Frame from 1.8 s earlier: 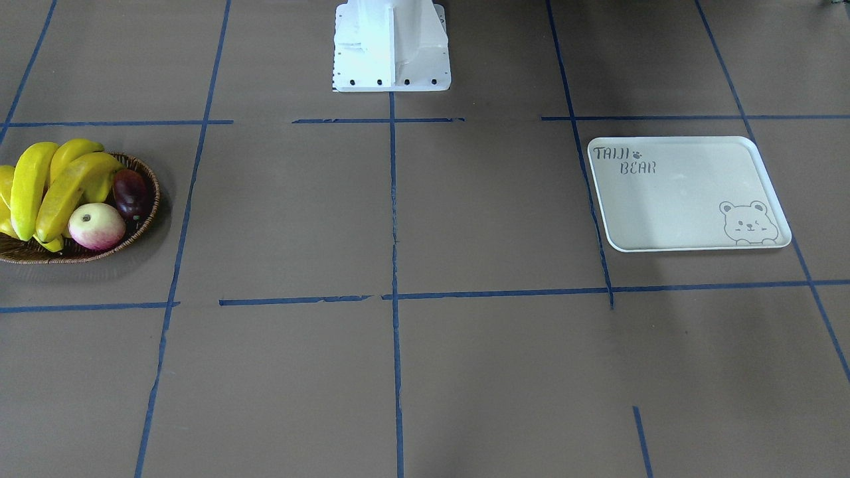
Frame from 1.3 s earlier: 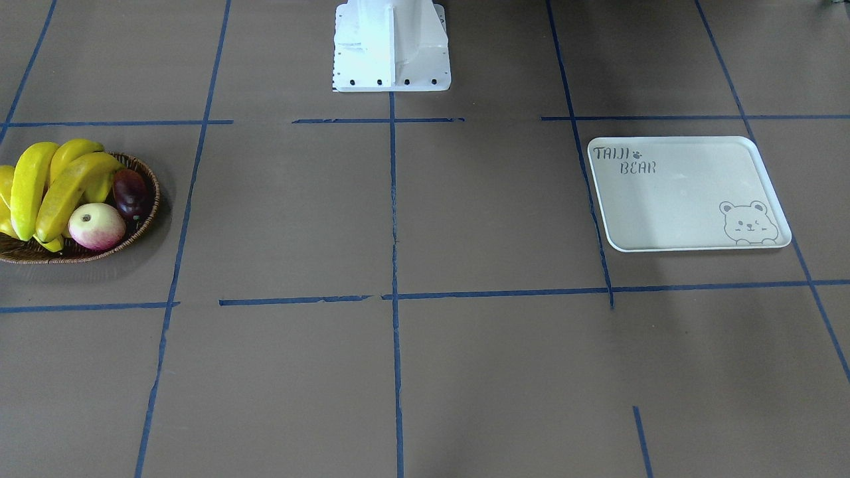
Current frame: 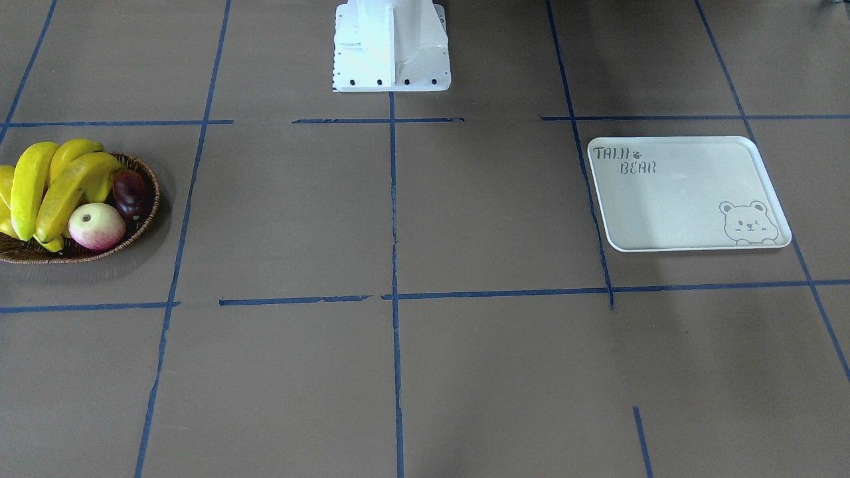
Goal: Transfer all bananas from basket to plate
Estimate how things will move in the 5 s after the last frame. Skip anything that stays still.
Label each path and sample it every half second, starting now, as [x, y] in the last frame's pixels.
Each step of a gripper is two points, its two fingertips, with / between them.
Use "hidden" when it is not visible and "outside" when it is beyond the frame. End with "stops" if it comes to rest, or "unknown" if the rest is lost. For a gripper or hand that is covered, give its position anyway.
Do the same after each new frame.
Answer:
robot's left gripper: outside outside outside outside outside outside/[845, 176] stops
robot's right gripper: outside outside outside outside outside outside [8, 135]/outside [33, 142]/outside [56, 149]/[2, 156] [60, 155]/[12, 160] [57, 160]/[16, 164]

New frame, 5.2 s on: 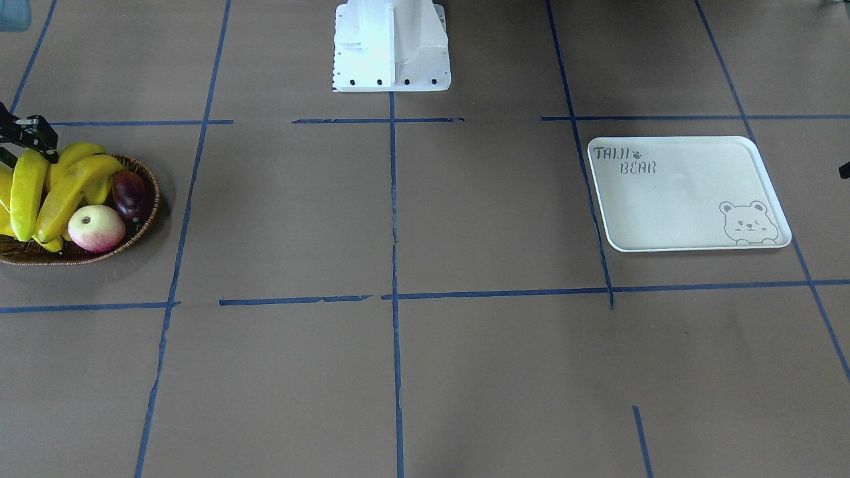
bright yellow banana: [27, 193] [27, 193] [23, 183] [18, 164] [75, 160] [181, 154] [300, 135] [352, 122] [389, 110] [416, 101] [417, 101]
robot's left gripper: outside/[842, 175] outside/[842, 175] outside/[842, 175] outside/[842, 176] outside/[845, 186] [844, 222]/[797, 211] [731, 230]/[693, 218] [635, 219]/[603, 202] [532, 193]/[509, 176] [460, 150]/[436, 133] [436, 132]/[410, 114]
robot's right gripper: [56, 161]/[19, 164] [52, 162]/[27, 165] [48, 156]/[26, 159] [37, 129]/[14, 133] [79, 121]/[57, 130] [220, 120]/[198, 131] [323, 96]/[302, 108] [391, 74]/[371, 87] [418, 64]/[398, 77] [429, 66]/[409, 79] [431, 67]/[411, 80]

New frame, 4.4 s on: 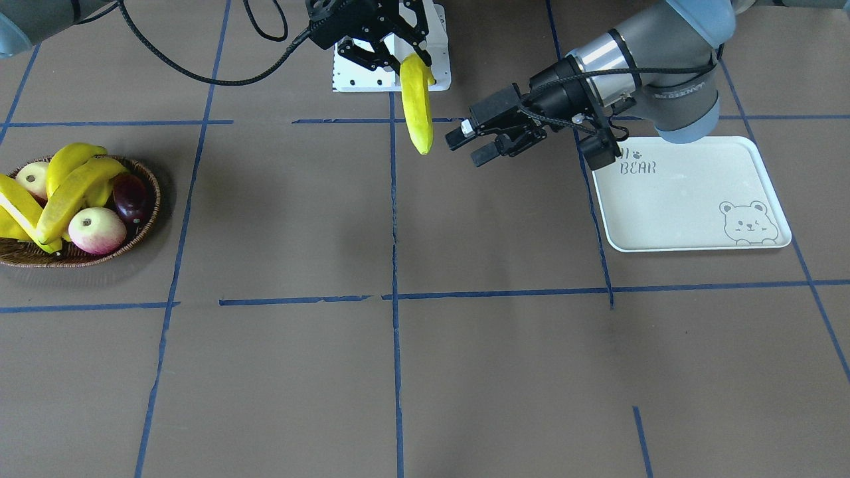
bright yellow banana: [416, 101] [417, 101] [418, 101] [420, 101] [419, 100] [437, 106] [522, 143] [608, 179] [672, 188] [712, 185] [740, 183]
robot's left gripper: [474, 162]/[450, 145] [441, 135]/[415, 117] [424, 127]/[399, 111] [412, 119]/[400, 110] [411, 114]/[400, 106] [414, 121]/[403, 113] [468, 161]/[456, 156] [594, 206]/[583, 201] [678, 206]/[666, 204] [715, 201]/[702, 202] [747, 188]/[734, 191]
robot's right gripper: [428, 65]/[408, 78] [431, 67]/[410, 80] [431, 67]/[411, 79] [431, 66]/[411, 79] [439, 52]/[399, 78] [438, 34]/[391, 67] [371, 49]/[322, 80] [293, 98]/[238, 121] [260, 119]/[204, 138] [257, 121]/[201, 139] [255, 123]/[199, 141]

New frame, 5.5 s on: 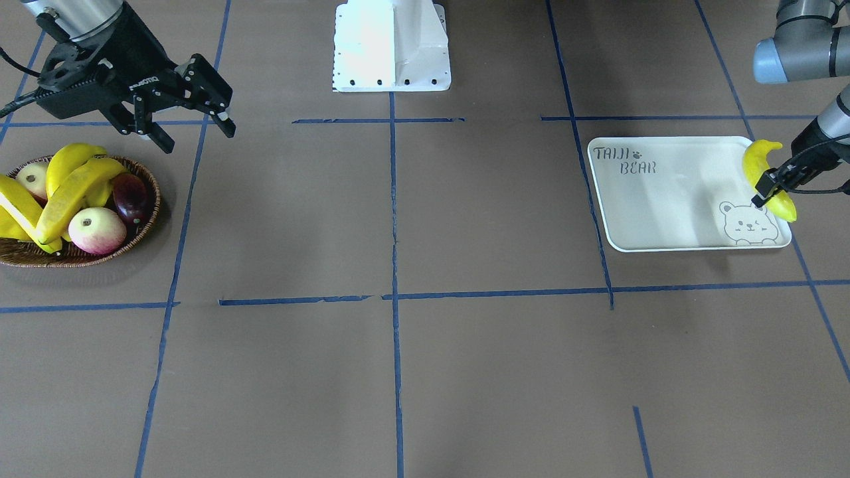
bright yellow banana: [768, 181] [754, 187] [741, 194] [732, 198] stops
robot's left gripper: [770, 199]/[755, 203] [760, 216]/[746, 221] [742, 214]/[727, 218] [757, 204]/[725, 213] [755, 198]/[717, 207] [733, 198]/[691, 206] [723, 200]/[680, 208] [718, 202]/[675, 210] [712, 204]/[668, 211] [706, 204]/[662, 210] [705, 205]/[660, 210]
robot's right gripper: [231, 134]/[175, 149] [189, 144]/[132, 158] [177, 150]/[119, 163] [176, 146]/[119, 160] [135, 155]/[75, 169] [65, 165]/[5, 172] [64, 173]/[3, 168] [101, 175]/[41, 170] [113, 179]/[55, 174] [112, 178]/[55, 171] [117, 176]/[61, 169]

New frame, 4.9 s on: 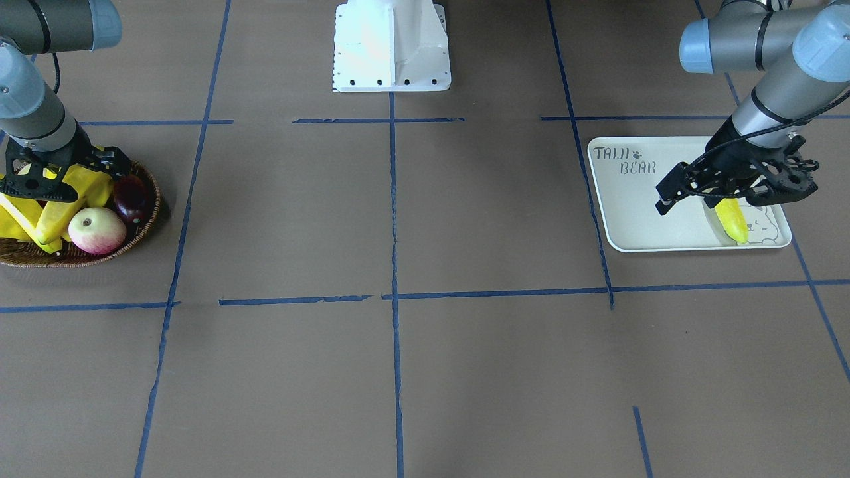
large darker yellow banana: [72, 194] [72, 194] [73, 194] [58, 197] [44, 201] [120, 202] [210, 165] [289, 133] [328, 122] [368, 112] [382, 108]
robot's left gripper: [705, 205]/[660, 210] [705, 205]/[660, 210] [704, 205]/[660, 210] [703, 205]/[658, 211] [702, 206]/[657, 211] [677, 209]/[632, 213] [585, 200]/[541, 200] [520, 170]/[486, 164] [469, 149]/[436, 137] [417, 127]/[383, 113] [403, 123]/[368, 109]
robot's right gripper: [117, 176]/[61, 169] [111, 178]/[68, 173] [104, 173]/[77, 170] [90, 162]/[63, 158] [74, 170]/[46, 165] [142, 168]/[113, 167] [224, 123]/[197, 129] [304, 89]/[281, 100] [351, 73]/[329, 86] [379, 71]/[357, 85] [388, 67]/[365, 81]

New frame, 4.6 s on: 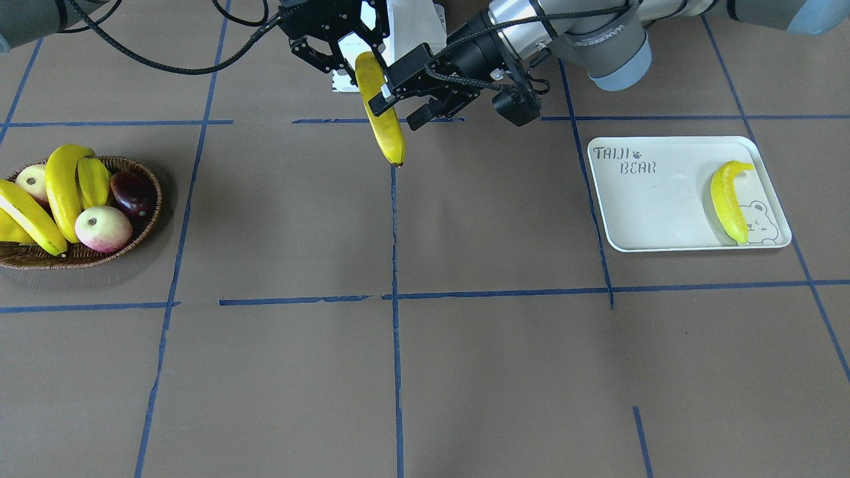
large darker yellow banana: [380, 109] [384, 107] [387, 106] [390, 107] [394, 112] [453, 142] [512, 172] [581, 178] [653, 179] [693, 181] [706, 185]
robot's left gripper: [408, 124]/[373, 109] [401, 122]/[367, 108] [392, 122]/[365, 111] [385, 122]/[370, 116] [385, 123]/[373, 118] [411, 143]/[399, 141] [499, 184]/[489, 184] [604, 213]/[592, 215] [668, 201]/[657, 205] [694, 192]/[684, 198] [707, 200]/[696, 206]
robot's right gripper: [384, 69]/[361, 83] [388, 66]/[365, 81] [390, 65]/[367, 80] [390, 64]/[366, 79] [400, 46]/[347, 79] [375, 48]/[320, 80] [307, 89]/[246, 107] [250, 121]/[186, 128] [237, 127]/[172, 133] [233, 131]/[168, 136] [233, 134]/[169, 139]

